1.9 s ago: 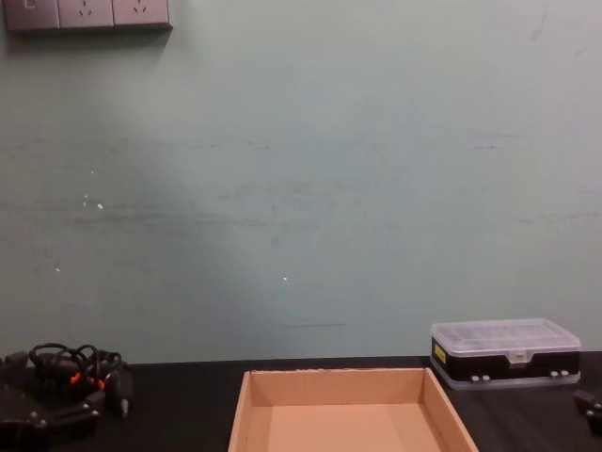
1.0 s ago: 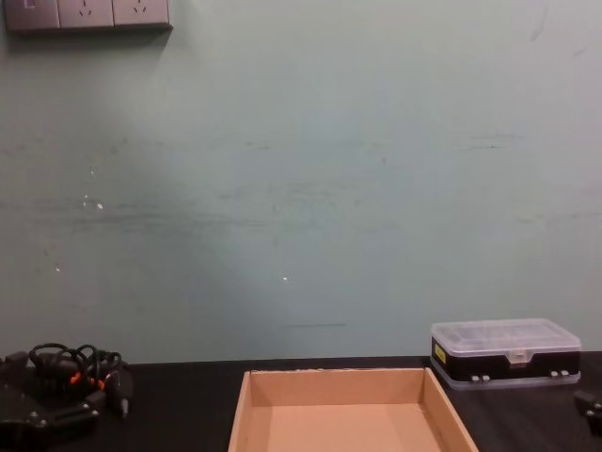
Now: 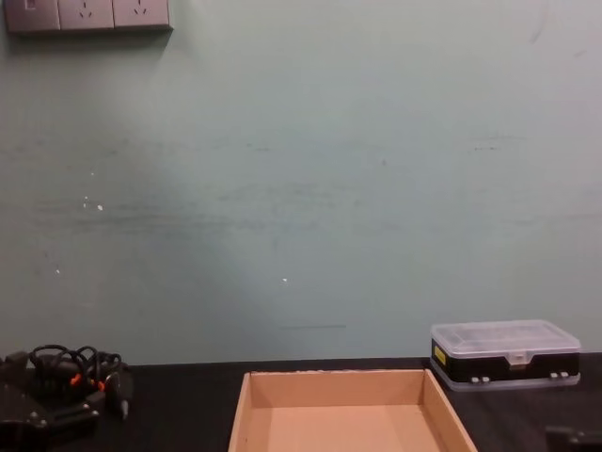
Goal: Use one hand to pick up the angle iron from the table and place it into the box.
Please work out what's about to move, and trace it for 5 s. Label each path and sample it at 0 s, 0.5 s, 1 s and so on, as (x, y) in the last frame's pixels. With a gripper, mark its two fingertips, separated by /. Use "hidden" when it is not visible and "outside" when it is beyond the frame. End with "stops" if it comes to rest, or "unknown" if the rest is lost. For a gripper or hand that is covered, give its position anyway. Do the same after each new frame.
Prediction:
silver angle bracket: hidden hidden hidden hidden hidden hidden hidden hidden (492, 405) (453, 387) (410, 392)
right gripper: (549, 440)/(600, 398) outside outside outside outside outside outside outside (491, 363)/(503, 357) (446, 350)/(458, 346) (403, 359)/(414, 354)

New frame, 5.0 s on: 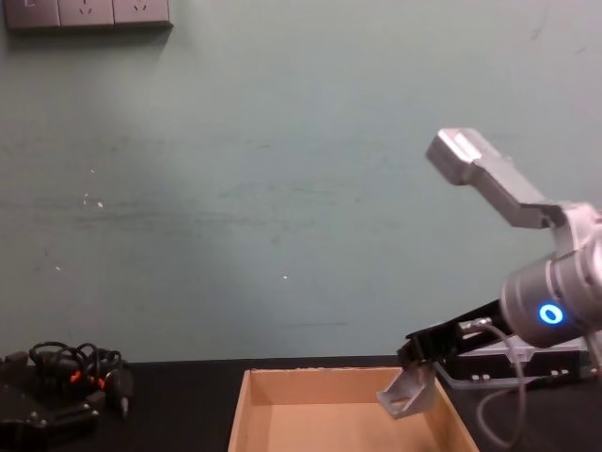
silver angle bracket: (410, 392) (388, 417) (386, 419) (378, 429) stops
right gripper: (403, 359)/(414, 354) (382, 384)/(393, 379) (378, 385)/(397, 376) (363, 385)/(409, 364) (352, 378)/(418, 348) outside outside outside outside outside outside

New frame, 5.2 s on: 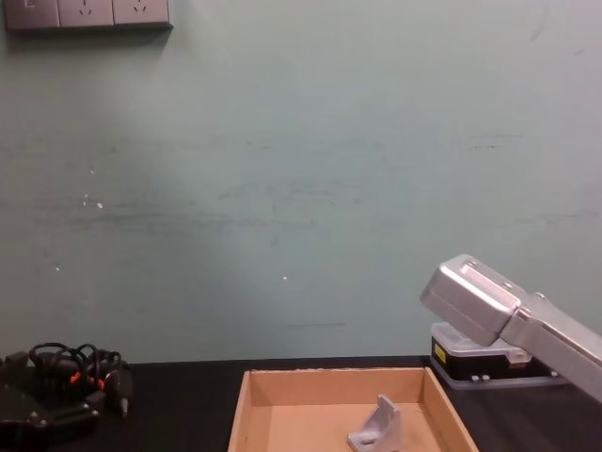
right gripper: outside (378, 450)/(389, 450) (357, 447)/(368, 445) (330, 442)/(341, 436) (308, 438)/(321, 430) (307, 444)/(325, 436) (305, 450)/(330, 442) (304, 448)/(352, 420) (299, 441)/(360, 398) (287, 447)/(354, 428) outside

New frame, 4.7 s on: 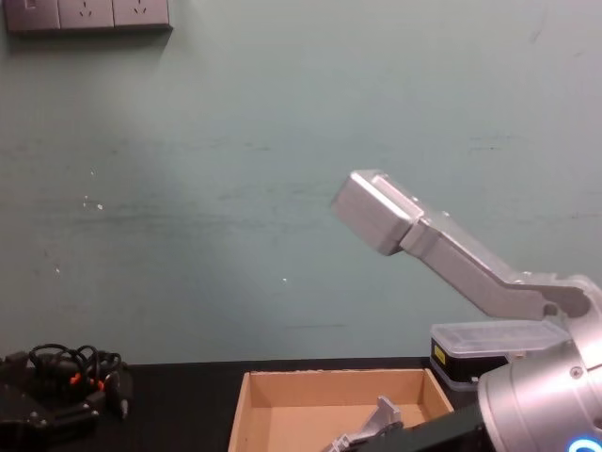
silver angle bracket: hidden hidden hidden hidden hidden hidden hidden hidden (318, 418) (309, 410) (300, 402)
right gripper: (280, 450)/(351, 450) outside outside outside outside outside outside (265, 450)/(290, 450) (309, 414)/(333, 392) (302, 407)/(324, 388) (294, 400)/(316, 384)

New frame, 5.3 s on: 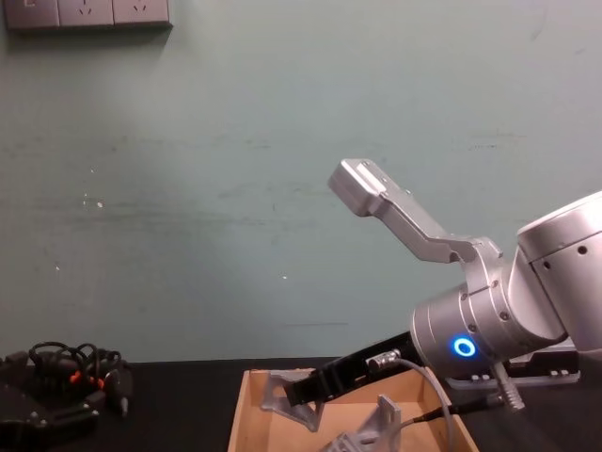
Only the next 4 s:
silver angle bracket: (294, 397) (295, 414) (277, 428) stops
right gripper: (289, 395)/(310, 381) (286, 398)/(314, 381) (274, 405)/(327, 373) (297, 395)/(354, 360) (320, 385)/(380, 347) (363, 389)/(431, 346) (420, 408)/(500, 359) stops

